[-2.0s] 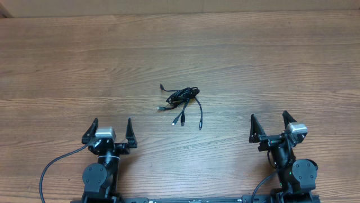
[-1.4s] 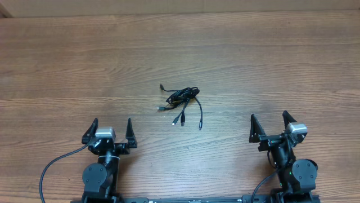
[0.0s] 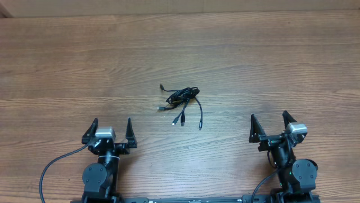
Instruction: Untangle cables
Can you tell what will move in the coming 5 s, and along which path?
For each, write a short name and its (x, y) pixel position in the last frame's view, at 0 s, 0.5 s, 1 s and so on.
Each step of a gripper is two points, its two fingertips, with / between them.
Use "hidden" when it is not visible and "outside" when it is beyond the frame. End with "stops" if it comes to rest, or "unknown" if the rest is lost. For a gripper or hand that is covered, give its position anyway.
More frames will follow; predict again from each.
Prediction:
robot's left gripper: (98, 120)/(128, 119) (98, 120)/(128, 119) (98, 120)/(128, 119) (102, 119)/(132, 120) (87, 112)/(123, 115) (102, 93)/(137, 102) (127, 90)/(154, 96) (135, 97)/(159, 99) (144, 102)/(155, 101) (151, 106)/(151, 106) (153, 107)/(154, 107)
robot's right gripper: (254, 116)/(283, 113) (254, 116)/(283, 112) (254, 116)/(283, 112) (253, 117)/(281, 112) (258, 117)/(290, 107) (252, 96)/(282, 87) (230, 87)/(252, 81) (225, 84)/(246, 79) (234, 83)/(235, 83) (229, 94)/(229, 94) (228, 103)/(228, 104)

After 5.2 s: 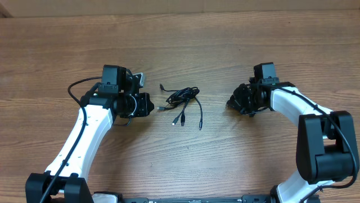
black cable bundle: (182, 100) (182, 100) (182, 100) (182, 100) (182, 100) (182, 100) (177, 90) (169, 72) (177, 95) (179, 110) (176, 111)
robot's left gripper: (151, 107)/(152, 107) (151, 111)/(151, 111) (154, 112)/(154, 112) (157, 113)/(159, 112) (150, 110)/(169, 108) (167, 74)/(188, 80) (181, 96)/(181, 96) (168, 66)/(168, 66) (174, 89)/(174, 89) (180, 113)/(188, 119) (180, 91)/(198, 101)
robot's right gripper: (228, 104)/(229, 104) (229, 104)/(231, 106) (227, 101)/(232, 108) (220, 103)/(222, 107) (223, 96)/(233, 109) (223, 93)/(234, 109) (222, 91)/(235, 107) stops

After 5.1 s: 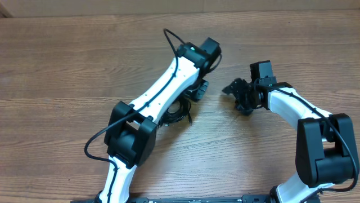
black cable bundle: (175, 111) (175, 112) (174, 112) (174, 112) (176, 103) (181, 104) (178, 109) (174, 113) (171, 117) stops
robot's left gripper: (181, 92)/(192, 97) (156, 87)/(169, 88) (158, 104)/(166, 105) (170, 106)/(170, 106) (178, 90)/(178, 90) (183, 95)/(183, 95) (183, 100)/(183, 100) (181, 108)/(181, 109) (169, 106)/(174, 111) (178, 96)/(180, 99) (182, 99)/(183, 102)
robot's right gripper: (224, 92)/(235, 105) (211, 93)/(218, 99) (194, 101)/(205, 108) (196, 107)/(203, 111) (197, 102)/(211, 113) (201, 102)/(212, 111) (200, 100)/(208, 106) (198, 104)/(206, 110) (204, 106)/(210, 110) stops

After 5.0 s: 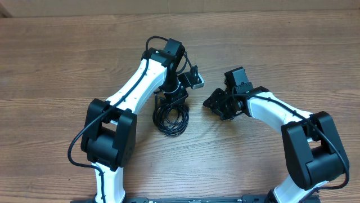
black cable bundle: (171, 117) (171, 117) (170, 118) (170, 123) (170, 126) (172, 124) (175, 119) (177, 114) stops
robot's left gripper: (182, 99)/(183, 102) (183, 101)/(183, 103) (175, 99)/(177, 103) (172, 105)/(176, 111) (174, 107)/(178, 113) (169, 101)/(174, 107) (174, 98)/(179, 103) (175, 94)/(180, 101) (172, 96)/(177, 102) (175, 98)/(181, 104) (174, 99)/(180, 106)
robot's right gripper: (205, 105)/(212, 110) (205, 105)/(213, 110) (205, 106)/(212, 111) (189, 118)/(198, 123) (183, 131)/(191, 136) (190, 118)/(190, 118) (186, 118)/(197, 124) (193, 119)/(193, 119) (194, 119)/(194, 119) (188, 116)/(198, 121) (190, 117)/(197, 121)

